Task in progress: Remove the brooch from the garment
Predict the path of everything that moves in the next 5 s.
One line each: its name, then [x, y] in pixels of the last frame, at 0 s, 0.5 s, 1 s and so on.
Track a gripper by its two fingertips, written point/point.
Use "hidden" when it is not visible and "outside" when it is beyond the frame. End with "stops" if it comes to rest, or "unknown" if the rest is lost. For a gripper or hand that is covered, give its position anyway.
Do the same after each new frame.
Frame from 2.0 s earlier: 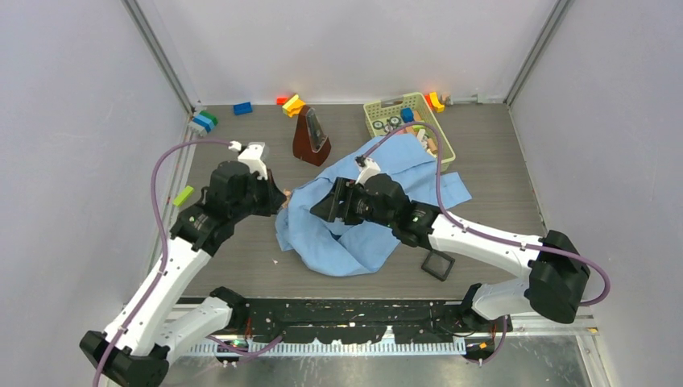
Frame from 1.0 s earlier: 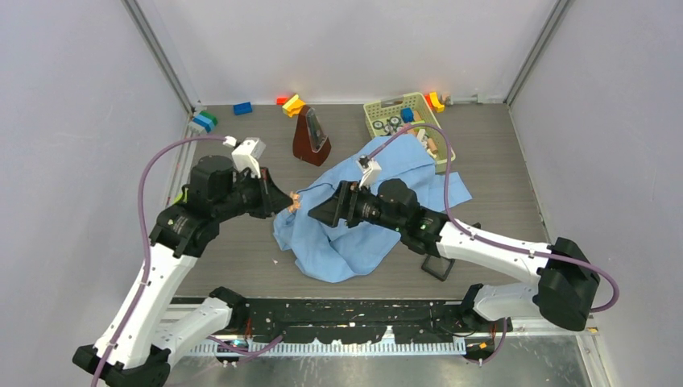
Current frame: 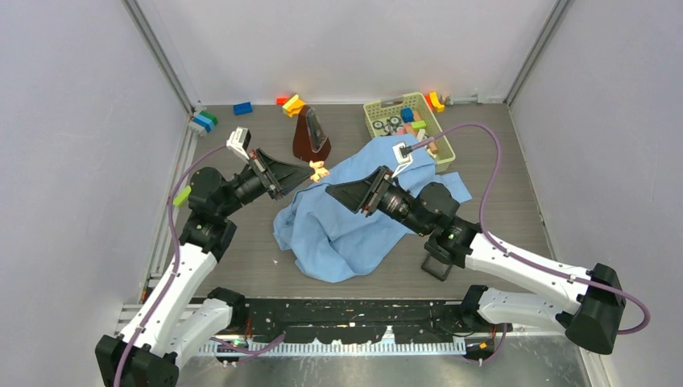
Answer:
orange leaf-shaped brooch: [319, 171] [320, 174] [319, 175] [317, 176] [316, 176] [313, 182] [314, 184] [315, 183] [313, 184] [312, 186] [315, 193]
robot's left gripper: [313, 169]/[313, 169] [314, 172]/[314, 171] [314, 174]/[314, 173] [314, 174]/[314, 173] [314, 175]/[313, 175] [310, 181]/[310, 181] [309, 181]/[310, 181] [309, 181]/[309, 180] [309, 181]/[309, 181] [308, 184]/[308, 184] [307, 190]/[308, 190]
robot's right gripper: [327, 188]/[333, 186] [323, 184]/[328, 183] [320, 180]/[324, 179] [320, 177]/[322, 176] [318, 176]/[319, 176] [319, 178]/[322, 178] [323, 178]/[327, 180] [327, 180]/[335, 182] [312, 186]/[319, 186] [319, 182]/[324, 183] [340, 187]/[354, 192]

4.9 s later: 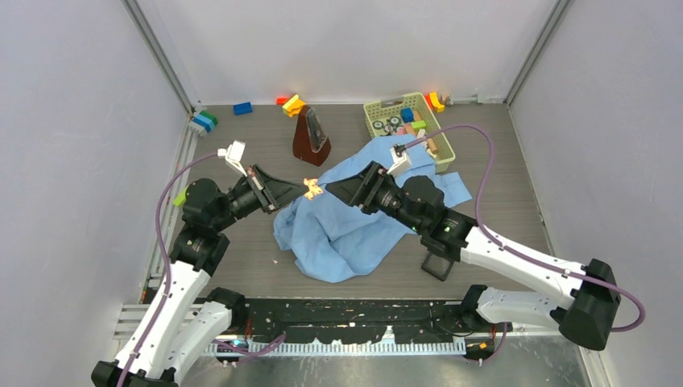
blue shirt: [369, 207] [365, 206] [355, 203] stops
orange leaf-shaped brooch: [313, 188] [311, 201] [293, 207] [313, 198] [334, 198] [340, 206] [348, 219] [356, 230] [360, 234] hidden hidden
black square display box: hidden hidden [462, 236] [462, 236] [462, 236] [455, 229] [410, 231] [372, 241] [362, 245] stops
robot's left gripper: [307, 186]/[307, 186] [336, 221]/[337, 221] [302, 214]/[303, 214] [322, 200]/[323, 200] [330, 200]/[331, 200] [334, 202]/[335, 202] [343, 216]/[344, 217] [353, 231]/[353, 232] [357, 235]/[358, 237] [360, 234]/[360, 235] [361, 235]/[363, 242]
robot's right gripper: [328, 185]/[340, 190] [376, 201]/[402, 212] [430, 223]/[459, 242] [463, 217]/[483, 238] [462, 224]/[472, 235] [466, 224]/[467, 224] [411, 221]/[413, 222] [375, 233]/[377, 234] [367, 235]/[368, 235] stops

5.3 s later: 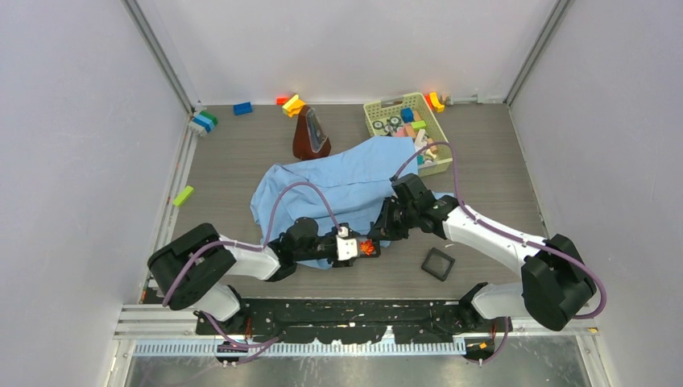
blue shirt: [351, 201] [351, 201] [351, 201] [351, 201] [351, 201] [351, 201] [351, 201] [356, 198] [372, 201] [363, 219] [356, 220]
orange leaf-shaped brooch: [367, 248] [389, 246] [420, 242] [440, 237] stops
black square display box: [367, 247] [390, 244] [421, 241] [439, 236] [444, 234] stops
robot's left gripper: [360, 235]/[363, 255] [358, 232]/[362, 255] [348, 216]/[359, 232] [335, 208]/[350, 222] [334, 211]/[349, 224] [294, 192]/[321, 198] [255, 172]/[282, 166] [278, 172]/[279, 172] [311, 221]/[312, 221] [299, 235]/[317, 237] [269, 211]/[293, 207]
robot's right gripper: [371, 237]/[372, 237] [388, 236]/[390, 236] [425, 235]/[427, 235] [441, 231]/[443, 232] [436, 220]/[450, 226] [404, 201]/[430, 210] [385, 178]/[411, 189] [391, 173]/[391, 173] [416, 169]/[416, 169] [390, 189]/[415, 193] [344, 191]/[371, 191]

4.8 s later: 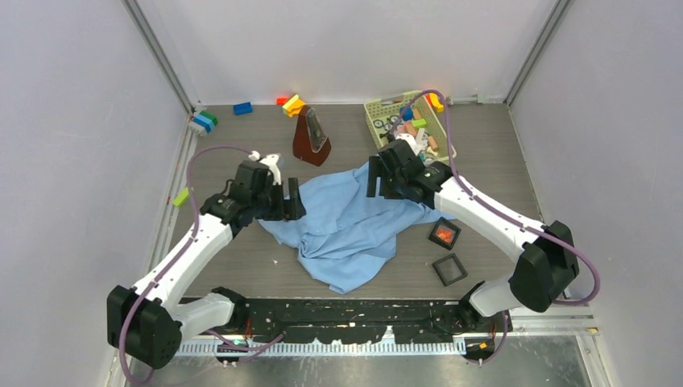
robot's left gripper: [279, 211]/[304, 211] [273, 217]/[291, 214] [278, 215]/[285, 212] [264, 207]/[278, 204] [270, 190]/[286, 188] [283, 210]/[301, 209] [275, 208]/[295, 208] [283, 208]/[296, 209] [282, 204]/[284, 204] [281, 204]/[299, 207] [285, 206]/[292, 208]
robot's right gripper: [369, 190]/[396, 191] [327, 198]/[351, 197] [321, 214]/[326, 215] [321, 198]/[321, 198] stops

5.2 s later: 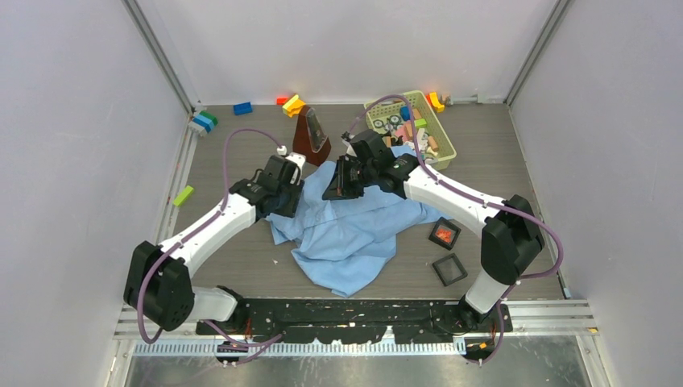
round brooch: hidden hidden hidden [304, 197] [317, 185] [319, 183] [319, 183] [318, 186] [316, 188] [312, 191] [295, 196]
robot's left gripper: [281, 205]/[293, 209] [288, 206]/[291, 207] [287, 202]/[288, 203] [301, 200]/[301, 200] [316, 190]/[317, 190] [319, 187]/[319, 187] [318, 188]/[318, 188] [317, 190]/[318, 190] [317, 192]/[317, 192] [313, 197]/[313, 197] [292, 199]/[293, 199]
robot's right gripper: [325, 198]/[325, 198] [325, 198]/[325, 198] [328, 197]/[329, 198] [330, 203]/[345, 206] [328, 185]/[337, 192] [325, 180]/[330, 185] [323, 182]/[327, 186] [322, 185]/[327, 188] [320, 188]/[326, 190] [322, 194]/[331, 196] [328, 197]/[329, 198]

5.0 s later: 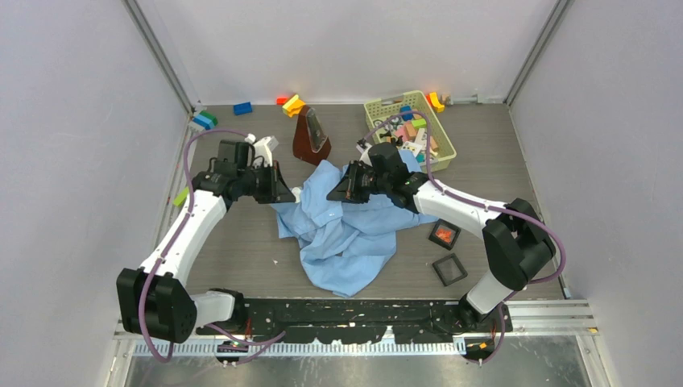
round brooch: [297, 195] [281, 214] [301, 211] [319, 195] [323, 188] [324, 188] [323, 190] [323, 190] [322, 190] [322, 192] [321, 196]
robot's left gripper: [294, 198]/[295, 198] [275, 216]/[276, 216] [297, 216]/[298, 216] [317, 196]/[317, 196] [320, 191]/[320, 191] [320, 191]/[320, 191] [320, 194]/[320, 194] [320, 194]/[320, 194] [320, 193]/[320, 193] [319, 195]/[320, 195] [318, 199]/[318, 199]
robot's right gripper: [328, 198]/[329, 198] [326, 179]/[326, 179] [335, 179]/[352, 184] [338, 187]/[346, 187] [330, 189]/[334, 188] [328, 192]/[330, 191] [327, 192]/[329, 192] [322, 193]/[324, 192] [322, 192]/[324, 192] [322, 191]/[325, 191] [327, 190]/[336, 193]

